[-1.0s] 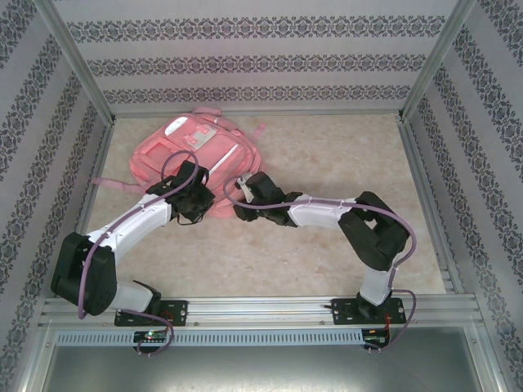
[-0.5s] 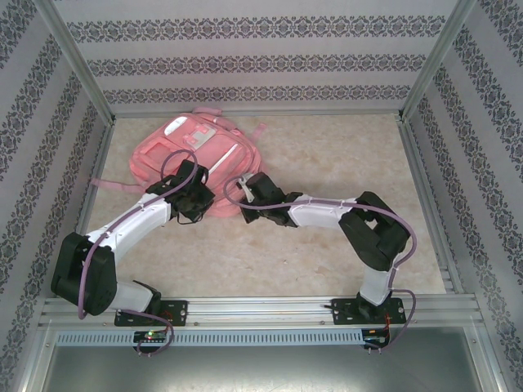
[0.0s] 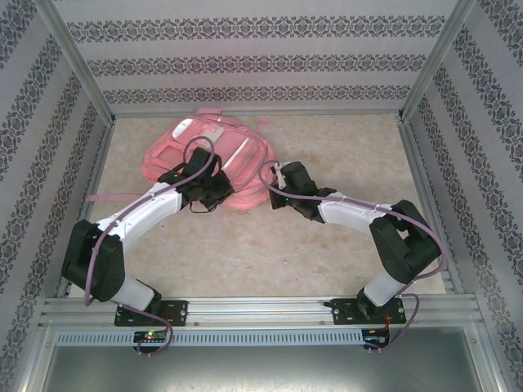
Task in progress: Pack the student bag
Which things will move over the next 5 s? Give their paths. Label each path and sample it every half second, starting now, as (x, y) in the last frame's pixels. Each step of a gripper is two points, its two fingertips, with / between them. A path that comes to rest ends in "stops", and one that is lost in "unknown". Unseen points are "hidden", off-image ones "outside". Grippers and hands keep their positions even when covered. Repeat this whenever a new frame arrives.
pink backpack: (210, 161) (217, 159) (216, 161) (214, 162) (214, 162) (214, 162) (213, 162) (212, 162) (217, 164) (222, 166) (226, 165)
robot's left gripper: (229, 192)/(230, 192) (205, 192)/(206, 192) (185, 192)/(190, 189) (213, 203)/(223, 195) (218, 206)/(228, 194) (212, 219)/(220, 203) (218, 214)/(224, 201) (211, 202)/(211, 202) (187, 199)/(188, 198) (180, 205)/(188, 193) (202, 214)/(210, 201)
robot's right gripper: (274, 190)/(275, 190) (253, 207)/(254, 207) (256, 199)/(257, 198) (243, 207)/(244, 206) (243, 208)/(244, 208) (243, 207)/(243, 207) (240, 209)/(241, 209) (245, 201)/(246, 201) (255, 196)/(256, 195) (227, 215)/(228, 215) (226, 215)/(227, 214)

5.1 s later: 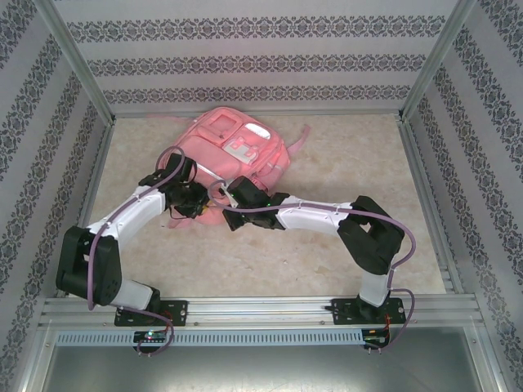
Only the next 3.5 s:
pink backpack: (226, 164) (223, 163) (227, 165) (232, 166) (238, 168) (248, 172) (259, 177) (259, 177)
robot's left gripper: (207, 207)/(210, 203) (194, 198)/(195, 198) (214, 196)/(215, 196) (184, 175)/(196, 165) (177, 178)/(194, 164) (169, 183)/(193, 166) (136, 193)/(165, 181) (145, 191)/(173, 188)
robot's right gripper: (227, 214)/(228, 214) (259, 194)/(260, 194) (288, 181)/(289, 181) (247, 177)/(259, 172) (234, 195)/(243, 192) (283, 195)/(297, 192) (325, 168)/(356, 170) (339, 184)/(367, 186)

